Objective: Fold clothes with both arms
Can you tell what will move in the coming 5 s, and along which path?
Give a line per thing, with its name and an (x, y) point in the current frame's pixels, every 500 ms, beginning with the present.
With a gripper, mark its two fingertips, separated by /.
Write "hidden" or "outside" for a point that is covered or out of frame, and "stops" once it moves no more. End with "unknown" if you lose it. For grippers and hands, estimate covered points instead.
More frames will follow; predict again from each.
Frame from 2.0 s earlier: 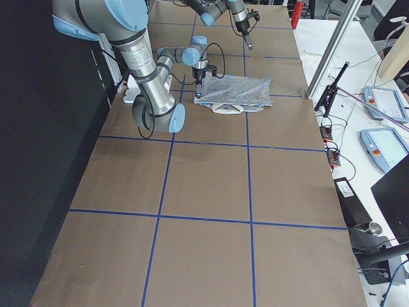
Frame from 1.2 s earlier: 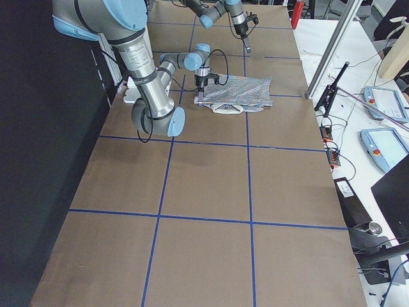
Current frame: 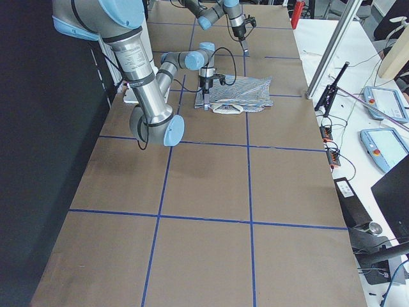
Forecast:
robot's right gripper: (204, 105)/(205, 111) (215, 94)/(217, 102) (216, 97)/(218, 104) (215, 103)/(217, 110) (216, 106)/(218, 113) (219, 114)/(221, 121) (229, 109)/(232, 116) (245, 96)/(249, 105) (247, 93)/(250, 102) (243, 98)/(246, 105) (241, 101)/(243, 105)

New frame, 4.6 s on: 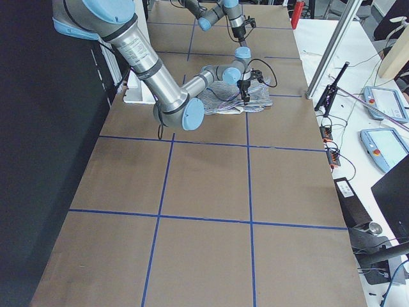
robot's right gripper: (243, 99)/(246, 105) (241, 102)/(242, 105) (240, 103)/(241, 105) (241, 102)/(243, 105) (242, 101)/(243, 103) (242, 102)/(242, 102) (243, 106)/(243, 106) (239, 111)/(239, 111) (240, 112)/(240, 113) (243, 115)/(244, 117) (249, 110)/(255, 118)

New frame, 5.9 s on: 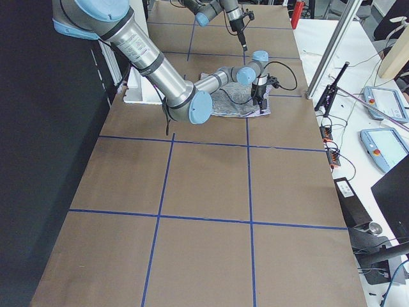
robot's left gripper: (244, 48)/(246, 52) (244, 48)/(246, 52) (245, 48)/(246, 51) (243, 49)/(245, 52) (226, 52)/(231, 55) (206, 65)/(212, 70) (203, 72)/(209, 78) (203, 72)/(209, 78) (203, 72)/(208, 78) (202, 72)/(207, 78) (202, 75)/(205, 78)
robot's right gripper: (255, 106)/(261, 114) (254, 110)/(261, 118) (259, 118)/(267, 126) (266, 117)/(274, 126) (249, 102)/(254, 114) (237, 92)/(237, 105) stops

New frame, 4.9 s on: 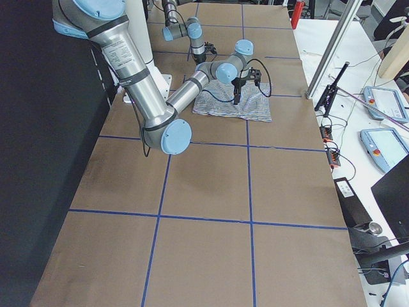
robot's right gripper: (235, 92)/(235, 104) (236, 92)/(236, 104) (235, 92)/(235, 104) (228, 89)/(225, 102) (212, 88)/(203, 97) (203, 95)/(192, 102) (203, 96)/(191, 103) (204, 100)/(193, 107) (204, 102)/(193, 108) (202, 103)/(194, 107) (201, 103)/(196, 106)

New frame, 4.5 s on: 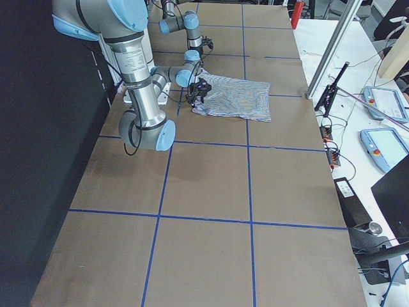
striped shirt: (232, 98) (231, 98) (231, 98) (230, 98) (224, 95) (219, 93) (223, 92) (229, 92) (234, 92) (237, 92) (240, 93)
robot's left gripper: (201, 73)/(201, 73) (201, 73)/(201, 73) (201, 73)/(201, 73) (200, 72)/(200, 72) (186, 71)/(186, 71) (180, 64)/(180, 65) (198, 57)/(198, 57) (220, 58)/(220, 58) (226, 66)/(226, 66) (244, 62)/(246, 62) (263, 56)/(272, 57)
robot's right gripper: (202, 103)/(194, 107) (201, 102)/(195, 106) (199, 103)/(198, 104) (200, 102)/(199, 103) (195, 97)/(194, 98) (190, 94)/(189, 94) (208, 86)/(207, 87) (235, 88)/(234, 89) (243, 89)/(242, 90) (253, 90)/(252, 91) (273, 88)/(268, 97)

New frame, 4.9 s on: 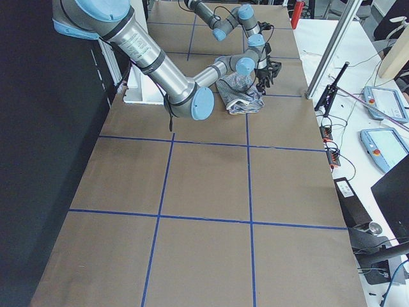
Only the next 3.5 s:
robot's left gripper: (262, 57)/(270, 58) (259, 53)/(268, 55) (252, 40)/(258, 43) (250, 19)/(253, 24) outside outside outside outside
robot's right gripper: (270, 88)/(266, 96) (277, 90)/(273, 102) (269, 107)/(267, 121) (261, 117)/(260, 133) (253, 165)/(258, 183) (226, 194)/(229, 216) (221, 196)/(223, 219) (223, 196)/(223, 219)

